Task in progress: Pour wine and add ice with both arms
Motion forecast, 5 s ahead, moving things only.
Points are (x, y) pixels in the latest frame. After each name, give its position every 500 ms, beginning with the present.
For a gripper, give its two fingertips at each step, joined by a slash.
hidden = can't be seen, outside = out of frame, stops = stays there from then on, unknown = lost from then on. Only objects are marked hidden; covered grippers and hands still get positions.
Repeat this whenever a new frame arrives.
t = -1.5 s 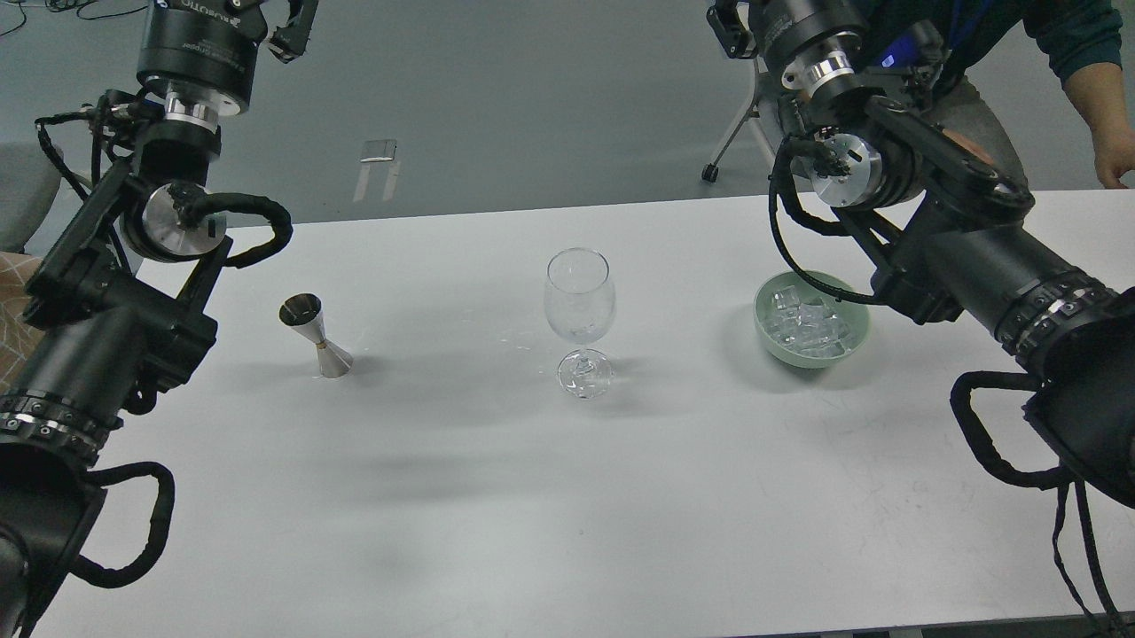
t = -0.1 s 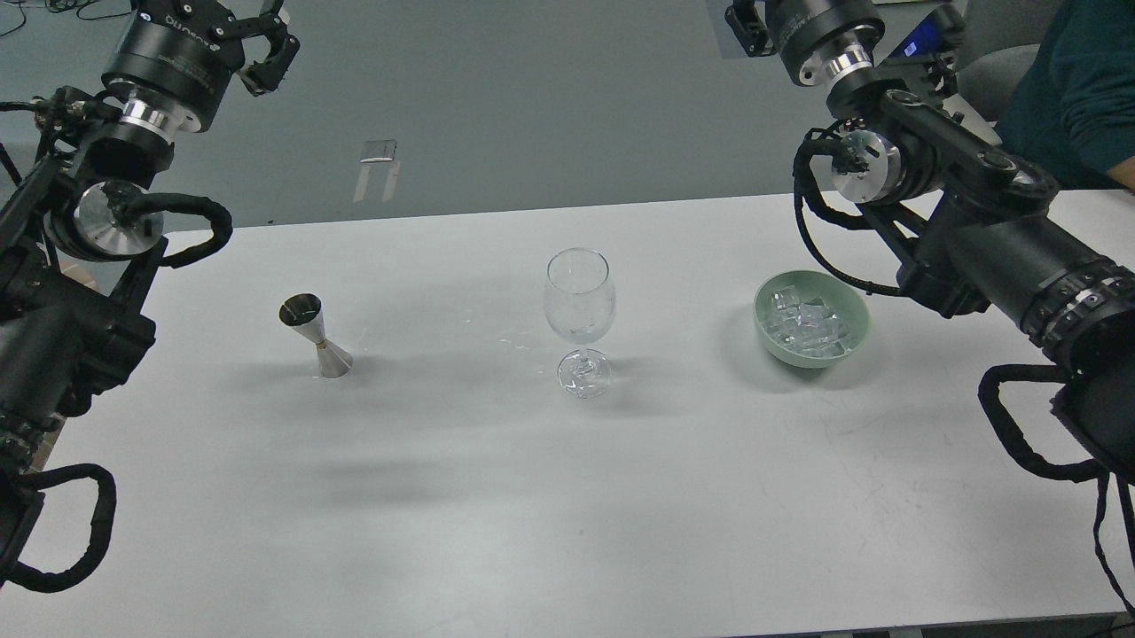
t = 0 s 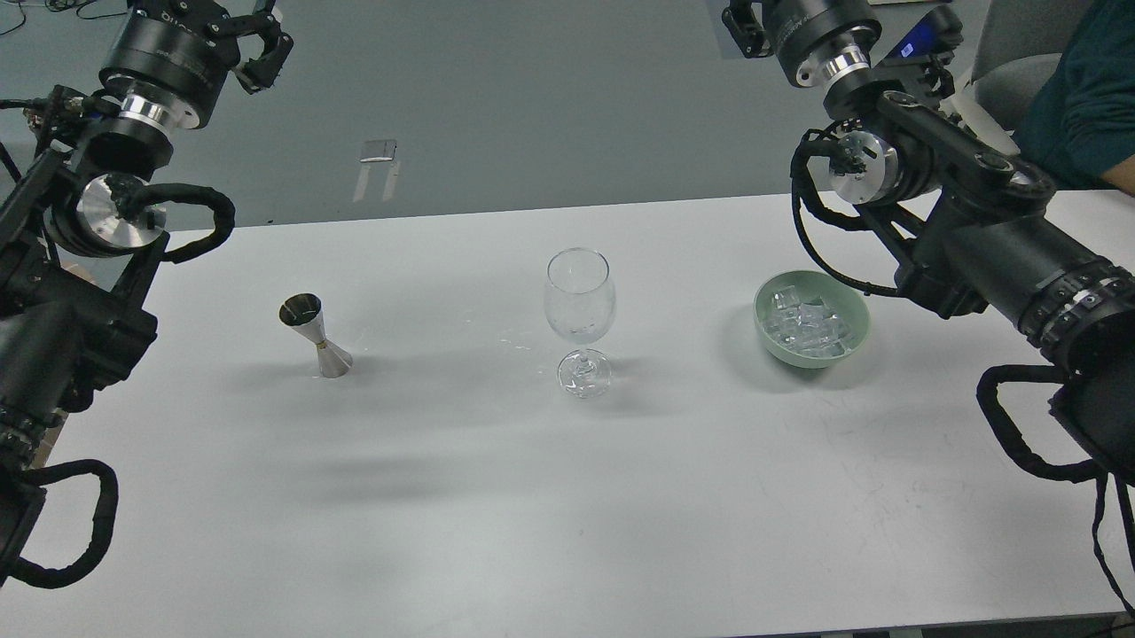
robot's left gripper: outside outside outside outside outside outside/(215, 54) (62, 201)/(169, 250) (181, 343)/(271, 375) (243, 382)/(320, 400) (270, 345)/(344, 363) (279, 328)/(351, 344)

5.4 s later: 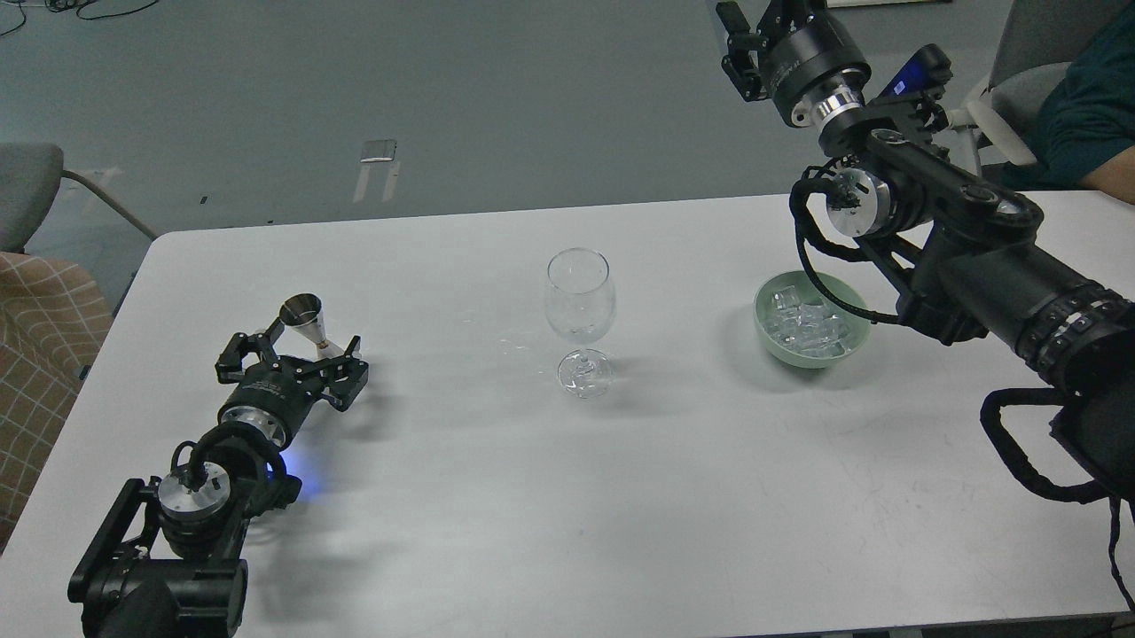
steel jigger: (316, 335) (316, 335) (317, 326) (321, 319) (337, 259) (376, 228) (451, 241) (491, 244) (501, 234) stops
robot's left gripper: (283, 322)/(353, 339) (297, 312)/(341, 322) (319, 315)/(324, 316) (331, 308)/(331, 308) (342, 246)/(342, 246) (381, 216)/(381, 216) (471, 239)/(471, 239) (510, 235)/(510, 235) (511, 218)/(511, 218) (514, 219)/(514, 219) (506, 214)/(506, 214)
robot's right gripper: outside/(726, 7) outside/(726, 7) outside/(726, 7) outside/(725, 7) outside/(763, 30) (841, 30)/(797, 102) (835, 40)/(791, 111) stops

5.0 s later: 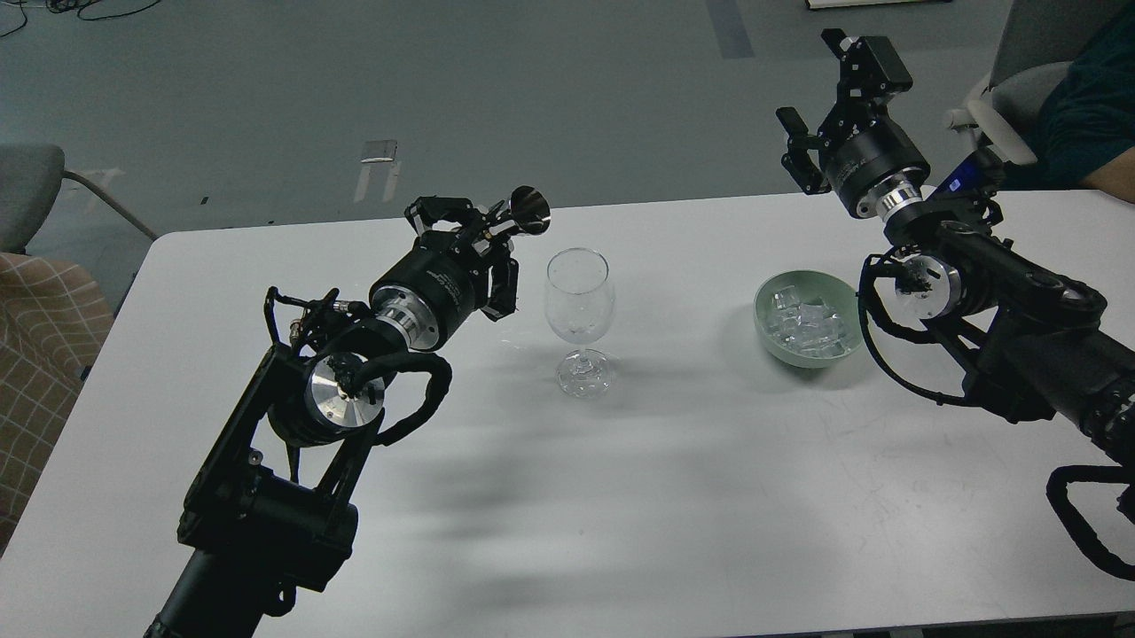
steel jigger: (498, 225) (509, 227) (511, 230) (520, 234) (521, 234) (521, 230) (514, 222) (495, 204) (496, 193) (431, 182) (336, 225)
robot's left gripper: (506, 213)/(506, 213) (519, 215)/(519, 215) (521, 219)/(521, 219) (525, 222)/(525, 222) (527, 221)/(527, 221) (526, 213)/(526, 213) (517, 201)/(517, 201) (497, 175)/(497, 175) (509, 168)/(509, 168) (436, 167)/(436, 167) (328, 215)/(328, 215)

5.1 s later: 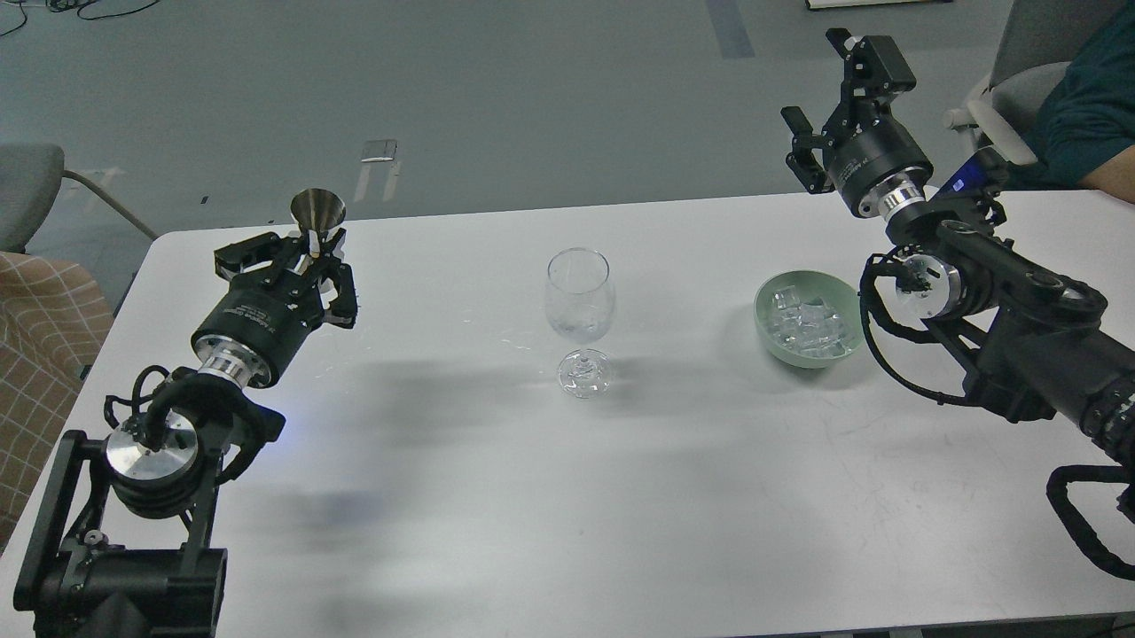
steel jigger: (319, 234) (310, 305) (314, 320) (317, 331) (316, 338) stops
robot's left gripper: (329, 236)/(329, 236) (311, 297)/(325, 301) (308, 311)/(333, 317) (304, 311)/(339, 319) (286, 307)/(353, 324) (267, 313)/(339, 333) (256, 328)/(328, 356) (236, 302)/(310, 337) (233, 298)/(308, 333) (233, 288)/(309, 325) (234, 282)/(311, 318)
robot's right gripper: (832, 40)/(789, 111) (830, 41)/(788, 112) (830, 43)/(788, 114) (832, 43)/(790, 113) (831, 43)/(789, 114) (838, 44)/(795, 115) (870, 69)/(853, 137) (832, 233)/(876, 232) (837, 304)/(884, 276) (811, 321)/(843, 299) (800, 329)/(831, 305)

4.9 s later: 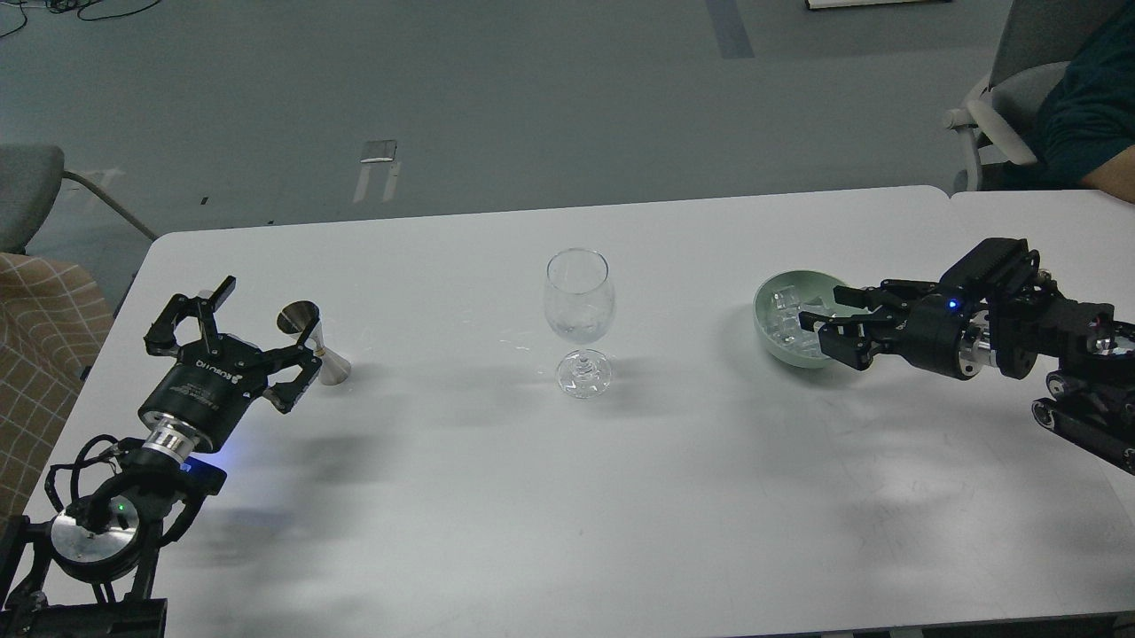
clear ice cube: (800, 317) (800, 317) (800, 317) (803, 314) (821, 254) (796, 193) (685, 176) (625, 192) (614, 227) (581, 242) (580, 253)
robot's left gripper: (233, 283)/(310, 319) (226, 277)/(304, 313) (225, 276)/(303, 313) (215, 275)/(294, 310) (212, 270)/(292, 307) (211, 268)/(291, 304) (214, 266)/(295, 302) (213, 266)/(293, 302) stops
robot's right gripper: (805, 326)/(836, 303) (791, 331)/(819, 307) (797, 326)/(818, 309) (798, 326)/(808, 318) (813, 296)/(815, 295) (793, 191)/(795, 190) (684, 187)/(685, 186) (602, 201)/(603, 200) (618, 241)/(618, 240) (585, 255)/(585, 254) (585, 264)/(587, 260)

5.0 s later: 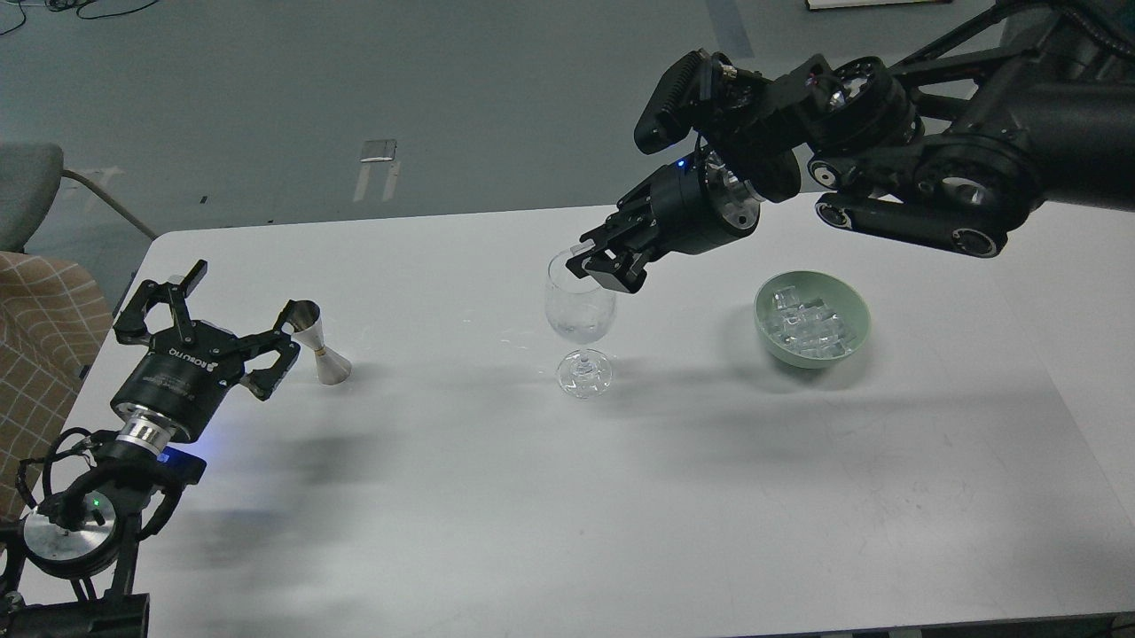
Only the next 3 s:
clear ice cube: (580, 253) (573, 262) (576, 286) (580, 310) (582, 323) stops
robot's left gripper: (205, 266)/(287, 303) (204, 266)/(286, 302) (201, 266)/(284, 302) (157, 255)/(242, 296) outside/(57, 158) outside/(81, 6) (252, 42)/(296, 121)
robot's right gripper: (585, 265)/(587, 261) (574, 285)/(588, 259) (564, 277)/(587, 235) (489, 96)/(549, 78) outside outside outside

